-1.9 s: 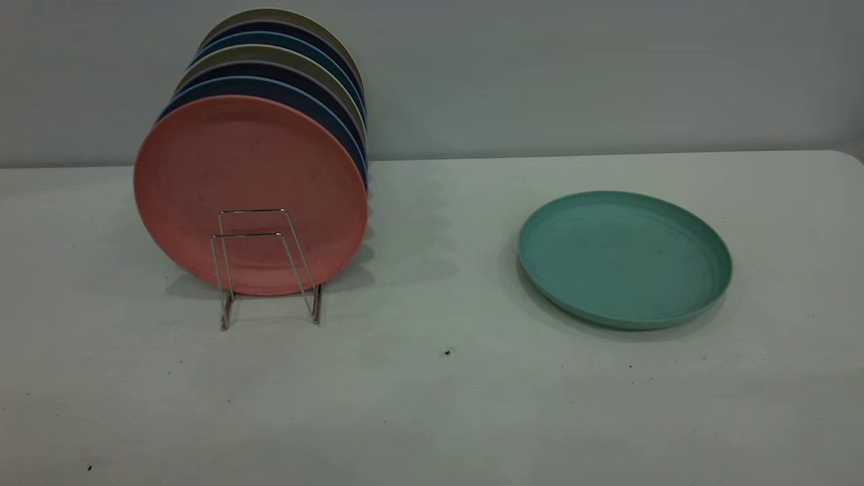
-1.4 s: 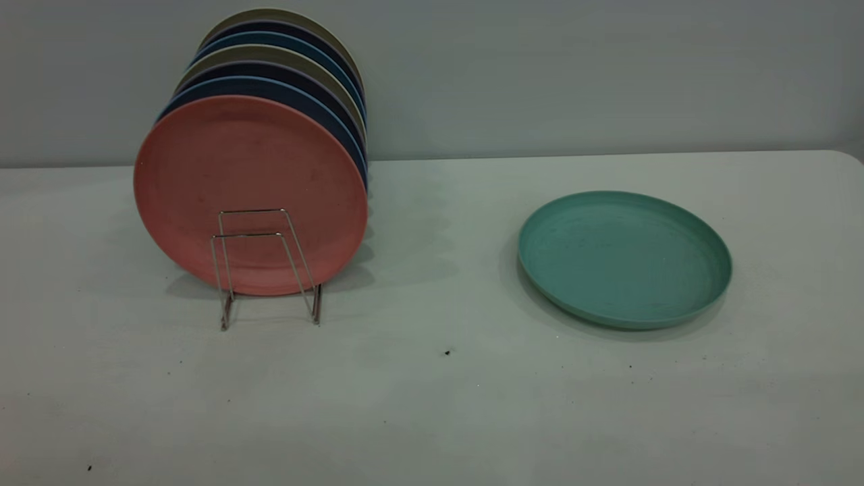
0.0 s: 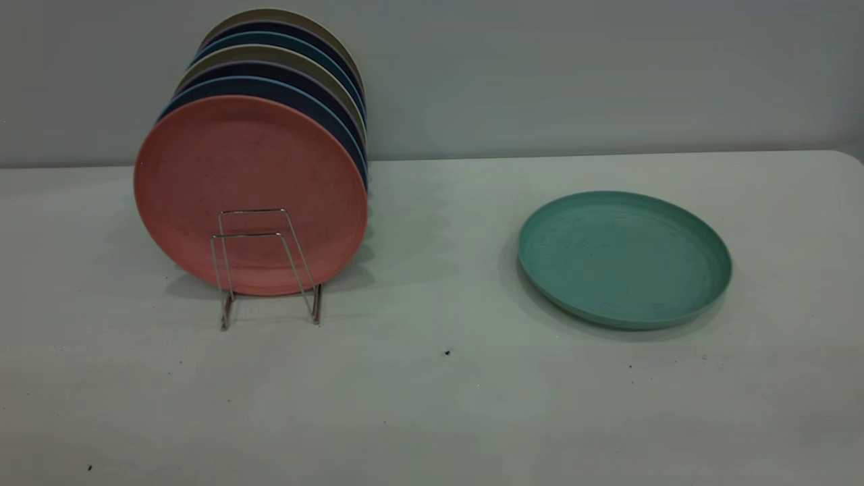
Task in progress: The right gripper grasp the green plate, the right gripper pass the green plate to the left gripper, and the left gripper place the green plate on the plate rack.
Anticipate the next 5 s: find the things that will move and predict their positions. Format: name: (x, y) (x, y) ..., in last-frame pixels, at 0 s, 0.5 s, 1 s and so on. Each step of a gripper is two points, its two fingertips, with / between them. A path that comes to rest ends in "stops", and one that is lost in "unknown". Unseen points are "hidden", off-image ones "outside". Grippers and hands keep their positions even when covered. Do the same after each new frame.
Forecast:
green plate: (625, 259) (625, 259) (625, 259) (625, 259) (624, 259) (621, 259) (598, 248) (575, 237) (514, 239) (426, 236) (344, 211)
robot's left gripper: outside outside outside outside outside outside outside (105, 143)/(142, 109) (187, 223)/(224, 191) (231, 234)/(263, 200) (237, 226)/(266, 192)
robot's right gripper: outside outside (732, 122)/(771, 147) (736, 230)/(767, 256) (721, 248)/(749, 272) (683, 259)/(708, 278) (716, 265)/(717, 265) (687, 196)/(689, 196) (612, 193)/(613, 193) (515, 190)/(516, 190) (456, 162)/(457, 163)

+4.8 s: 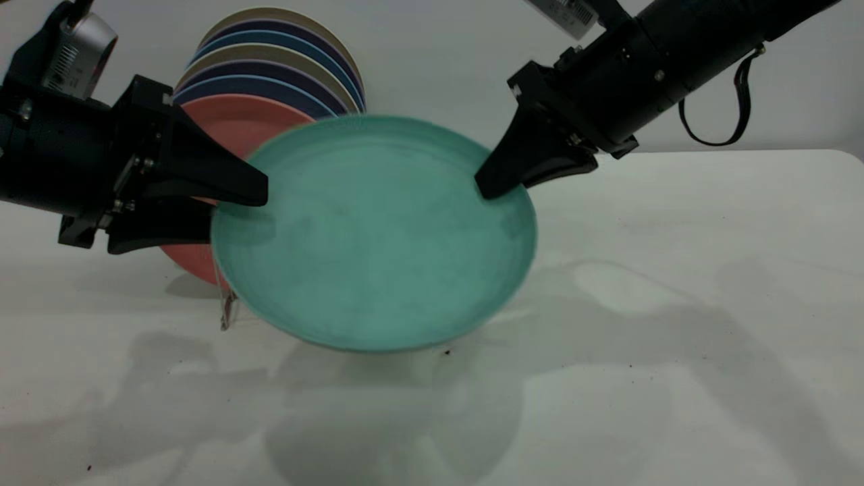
green plate: (374, 234) (309, 200) (270, 236) (192, 173) (200, 143) (209, 113) (215, 135) (220, 170) (231, 192) (240, 214) (239, 201)
robot's left gripper: (234, 229)/(265, 194) (261, 187)/(267, 177) (225, 219)/(233, 215) (157, 105)/(158, 115) (162, 18)/(162, 32) (200, 37)/(201, 51) (214, 58)/(215, 71) (221, 104)/(221, 117) (231, 138)/(232, 150) (232, 126)/(235, 156) (213, 74)/(216, 109)
robot's right gripper: (483, 186)/(485, 186) (438, 136)/(443, 141) (506, 176)/(545, 190) (645, 225)/(682, 227) (683, 229)/(719, 227) (682, 229)/(718, 227) (682, 228)/(718, 226) (681, 228)/(718, 226) (681, 228)/(718, 226) (681, 228)/(718, 226) (687, 232)/(724, 230)

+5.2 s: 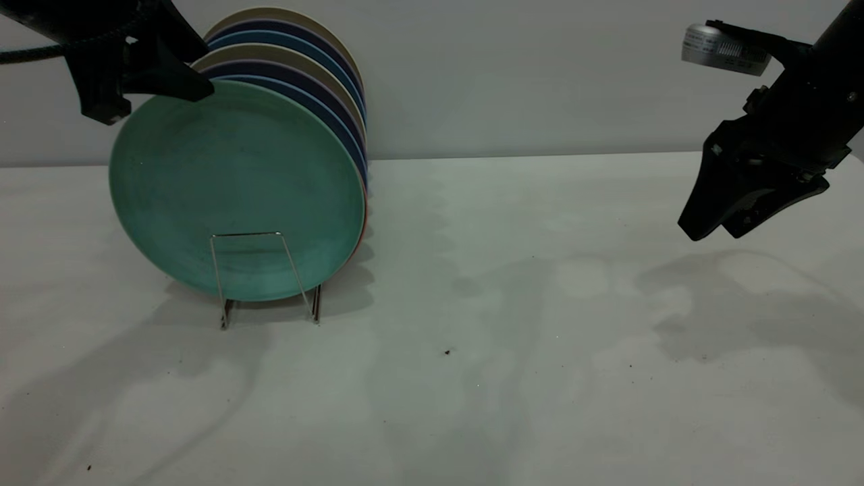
green plate: (238, 190) (239, 212) (242, 218) stops
robot's left gripper: (207, 55)/(211, 92) (208, 57)/(215, 95) (190, 101)/(196, 138) (30, 88)/(74, 89) outside outside outside outside outside outside outside
robot's right gripper: (688, 232)/(724, 230) (688, 232)/(726, 231) (688, 235)/(726, 234) (737, 247)/(781, 243) (836, 121)/outside outside outside outside outside outside outside

